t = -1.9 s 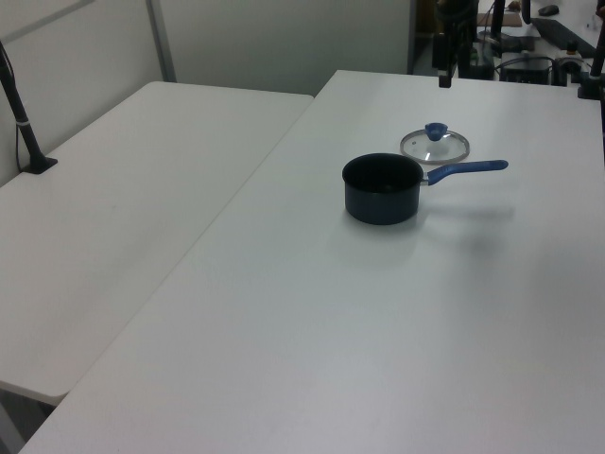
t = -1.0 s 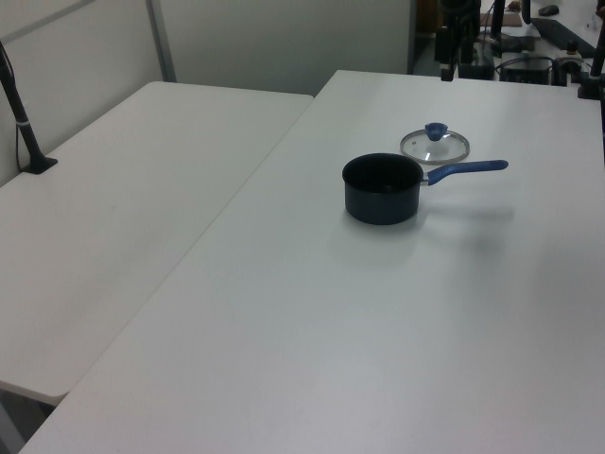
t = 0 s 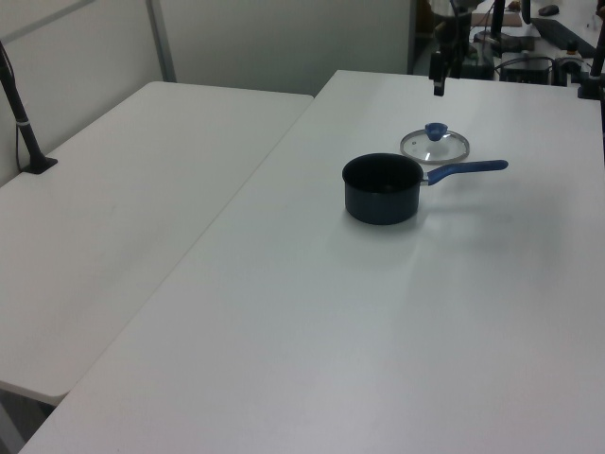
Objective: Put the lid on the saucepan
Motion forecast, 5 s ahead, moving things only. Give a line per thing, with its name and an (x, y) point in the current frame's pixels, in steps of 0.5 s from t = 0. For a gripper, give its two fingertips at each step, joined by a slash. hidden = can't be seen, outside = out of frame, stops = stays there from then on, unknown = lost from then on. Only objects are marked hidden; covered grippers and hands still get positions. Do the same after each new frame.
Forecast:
glass lid with blue knob: (435, 146) (435, 146) (435, 146) (435, 146) (434, 144) (433, 121) (419, 122) (398, 136) (383, 156) (379, 168) (377, 172)
gripper: (455, 80)/(439, 96) (451, 102)/(437, 119) (449, 119)/(435, 136) (443, 126)/(429, 142) (440, 131)/(430, 143) (442, 108)/(431, 120) (429, 105)/(416, 116) (405, 120)/(391, 132) (390, 139)/(376, 153) (386, 151)/(372, 167) (385, 157)/(372, 171)

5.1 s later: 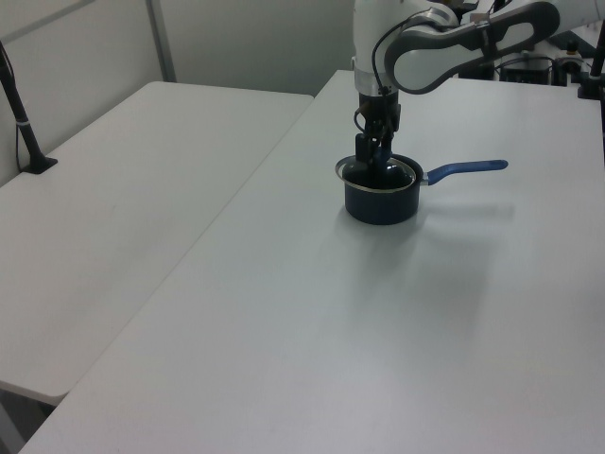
glass lid with blue knob: (376, 172) (379, 169) (381, 166) (386, 163) (391, 162) (392, 164) (390, 162) (387, 159) (386, 164) (384, 166) (382, 167)
gripper: (385, 157)/(372, 171) (387, 155)/(375, 169) (389, 150)/(376, 164) (397, 146)/(386, 161) (399, 143)/(389, 159) (399, 147)/(389, 163) (397, 145)/(387, 162) (394, 142)/(384, 159) (394, 147)/(384, 164) (391, 149)/(381, 166) (389, 151)/(377, 169)

